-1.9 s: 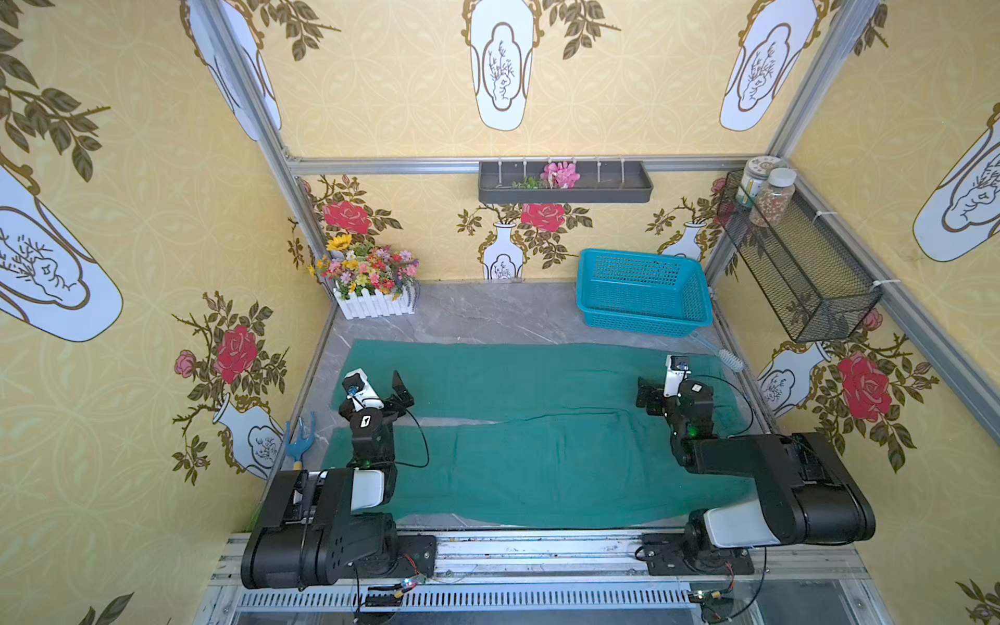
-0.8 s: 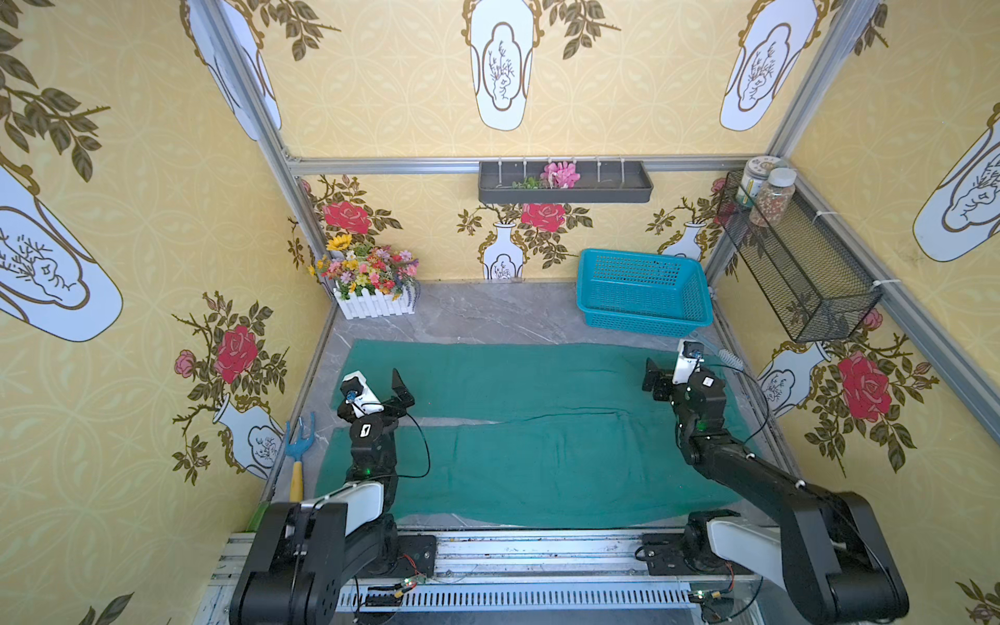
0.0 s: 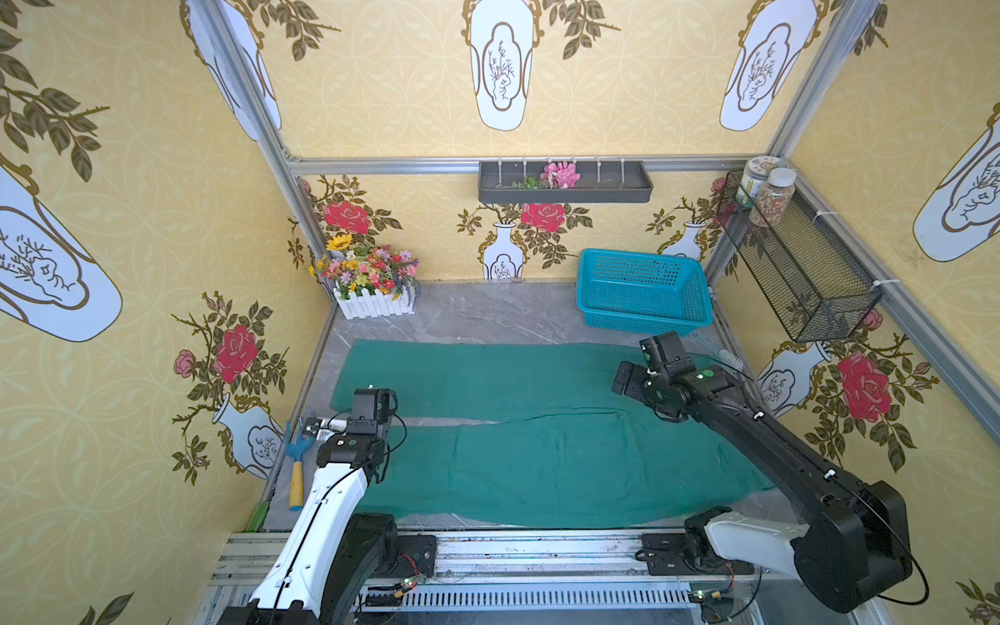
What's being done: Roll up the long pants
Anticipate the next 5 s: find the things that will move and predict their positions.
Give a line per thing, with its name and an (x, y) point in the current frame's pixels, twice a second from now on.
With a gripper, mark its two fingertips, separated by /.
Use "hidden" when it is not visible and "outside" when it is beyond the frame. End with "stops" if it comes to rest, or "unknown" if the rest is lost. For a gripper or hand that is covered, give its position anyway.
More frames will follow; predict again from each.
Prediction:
robot's left gripper: (360, 451)/(373, 412) (329, 493)/(325, 460) (316, 513)/(306, 490) (326, 526)/(315, 502) (320, 524)/(313, 508) (304, 499)/(304, 497) (304, 470)/(303, 467) (307, 463)/(307, 460) (308, 459)/(308, 456) (309, 460)/(308, 457) (305, 466)/(304, 463)
robot's right gripper: (617, 380)/(655, 397) (615, 387)/(655, 403) (616, 387)/(656, 402) (618, 390)/(658, 405) (623, 394)/(664, 411) (642, 404)/(684, 425) (714, 443)/(739, 470) (742, 466)/(756, 492) (743, 469)/(750, 494) (744, 477)/(751, 501) (746, 482)/(746, 483)

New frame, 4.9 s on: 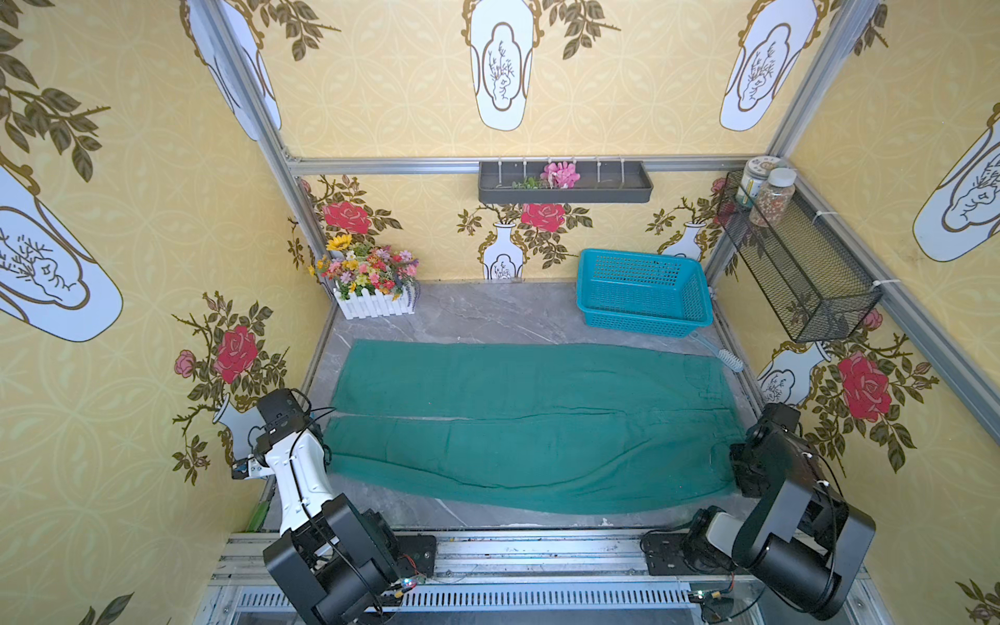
green long pants: (544, 425) (542, 425) (543, 422) (544, 419) (544, 418) (546, 418) (550, 414) (554, 408) stops
robot's left gripper: (306, 464)/(306, 461) (291, 469)/(291, 466) (274, 463)/(274, 460) (254, 455)/(253, 452) (240, 442)/(239, 439) (287, 396)/(287, 393) (302, 370)/(303, 367) (315, 343)/(316, 341) (331, 335)/(332, 333) (340, 340)/(340, 338) (337, 342)/(345, 315)
robot's right gripper: (745, 480)/(746, 487) (753, 488)/(754, 491) (779, 485)/(780, 489) (805, 468)/(806, 472) (812, 464)/(813, 468) (780, 454)/(781, 457) (761, 430)/(762, 433) (756, 412)/(757, 414) (749, 402)/(750, 405) (740, 401)/(742, 404) (732, 386)/(741, 403)

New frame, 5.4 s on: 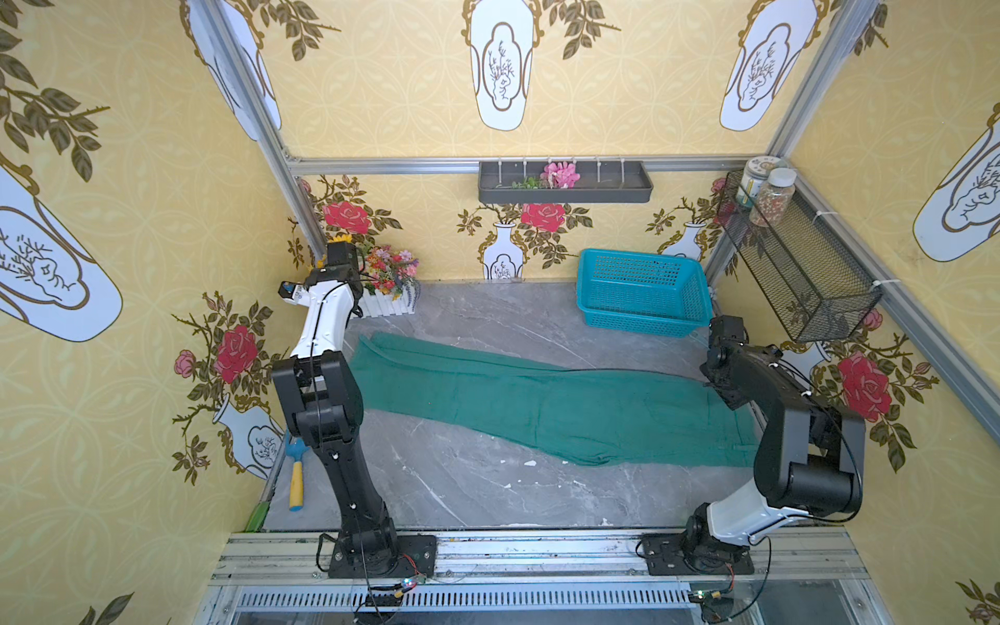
green long pants: (556, 403) (556, 403) (556, 403) (556, 402) (556, 402) (556, 402) (556, 402) (549, 402) (541, 404) stops
robot's left gripper: (324, 330)/(334, 301) (362, 370)/(369, 355) (368, 380)/(376, 363) (367, 383)/(375, 364) (379, 382)/(388, 365) (384, 370)/(394, 353) (414, 384)/(427, 368) (410, 394)/(420, 376) (395, 414)/(401, 394) (396, 416)/(406, 396) (397, 409)/(408, 389)
robot's right gripper: (721, 375)/(740, 399) (595, 383)/(611, 387) (552, 381)/(558, 382) (545, 369)/(552, 370) (538, 350)/(552, 352) (546, 403)/(563, 403) (645, 413)/(663, 421) (647, 419)/(664, 427) (638, 403)/(656, 409) (591, 410)/(609, 413) (593, 443)/(609, 446)

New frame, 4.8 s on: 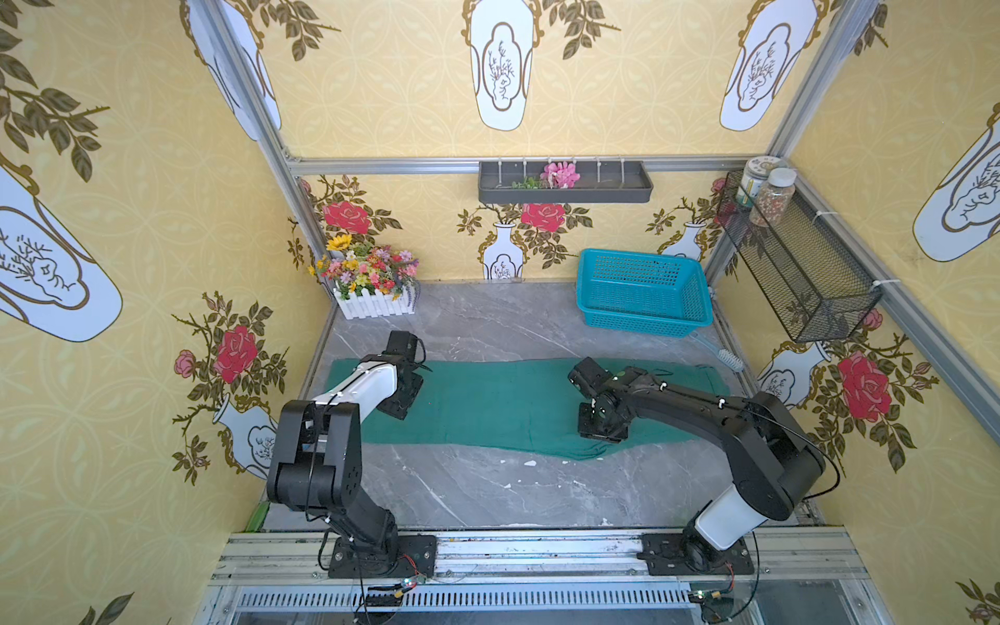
green long pants: (536, 405) (536, 405) (536, 405) (536, 405) (536, 405) (536, 405) (536, 405) (536, 405) (536, 405) (523, 409) (513, 413)
robot's left gripper: (398, 411)/(408, 391) (397, 408)/(407, 387) (395, 405)/(405, 384) (356, 422)/(365, 396) (332, 446)/(339, 416) (321, 456)/(328, 422) (324, 434)/(330, 412) (331, 416)/(332, 415) (320, 408)/(321, 405) (301, 408)/(302, 405) (263, 385)/(264, 382)
robot's right gripper: (586, 433)/(602, 436) (593, 434)/(615, 439) (646, 404)/(667, 414) (664, 417)/(683, 428) (632, 387)/(659, 399) (634, 393)/(661, 404) (636, 398)/(663, 410) (637, 399)/(663, 411) (637, 398)/(664, 410) (625, 403)/(650, 412) (617, 403)/(641, 411)

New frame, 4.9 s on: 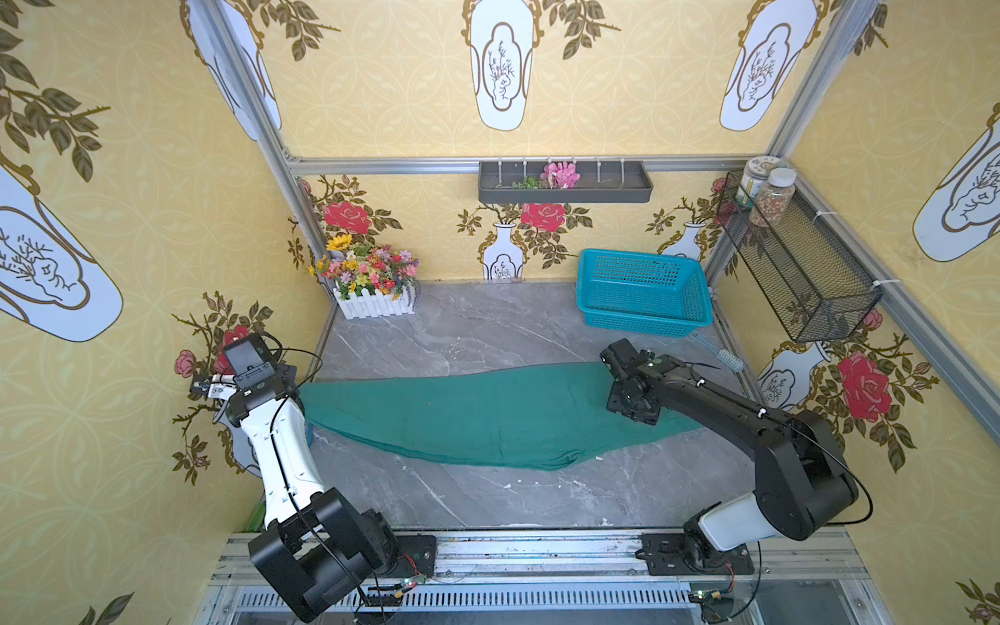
green long pants: (512, 413) (516, 413) (528, 409) (548, 405) (560, 405) (572, 405) (566, 402) (559, 402) (555, 402) (567, 405) (574, 409)
robot's left gripper: (267, 390)/(268, 387) (276, 373)/(277, 370) (382, 324)/(384, 322) (516, 311)/(518, 310) (596, 319)/(598, 318) (601, 319)/(603, 318) (558, 295)/(560, 293) (546, 290)/(548, 288) (550, 286)/(552, 284) (615, 314)/(617, 312) (659, 367)/(684, 359)
robot's right gripper: (617, 404)/(642, 412) (618, 399)/(643, 408) (654, 390)/(679, 403) (683, 385)/(708, 403) (712, 386)/(737, 410) (674, 408)/(690, 422) (628, 402)/(640, 408) (615, 411)/(627, 416) (600, 407)/(616, 414) (684, 398)/(701, 414) (714, 403)/(733, 425)

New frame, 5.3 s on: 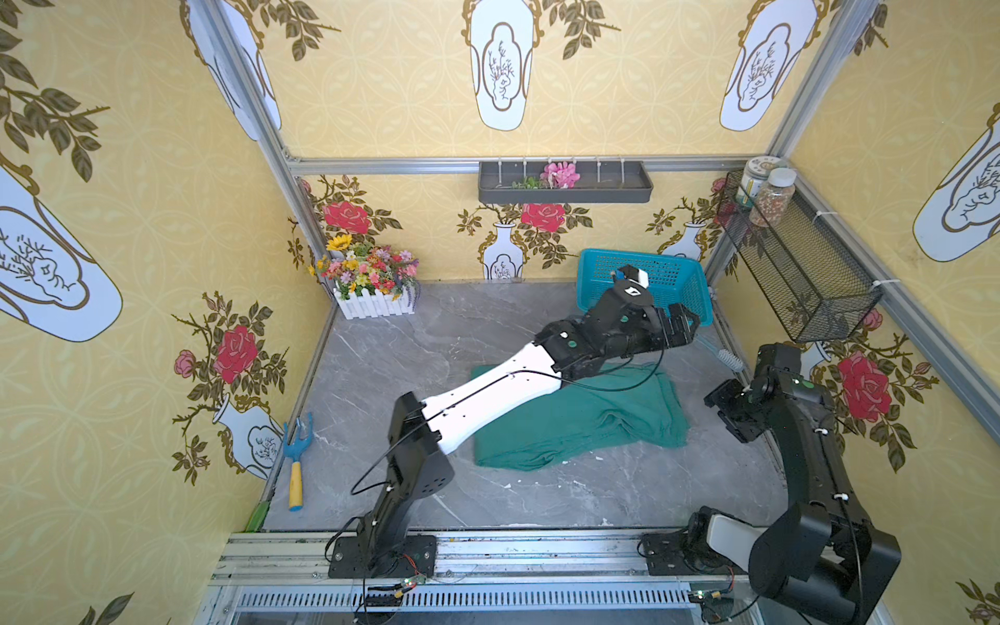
green long pants: (577, 411) (577, 411) (577, 411) (567, 411) (549, 411) (536, 411) stops
robot's left gripper: (653, 327)/(696, 317) (474, 409)/(499, 393) (466, 453)/(491, 433) (481, 448)/(482, 447) (443, 436)/(444, 435) (433, 433)/(435, 432) stops
robot's right gripper: (707, 402)/(727, 424) (670, 394)/(690, 412) (671, 395)/(690, 412) (673, 394)/(692, 411) (639, 387)/(656, 399) (637, 426)/(654, 440) (627, 449)/(641, 462) (633, 440)/(634, 441) (655, 428)/(657, 430) (651, 397)/(673, 413) (612, 387)/(623, 393)

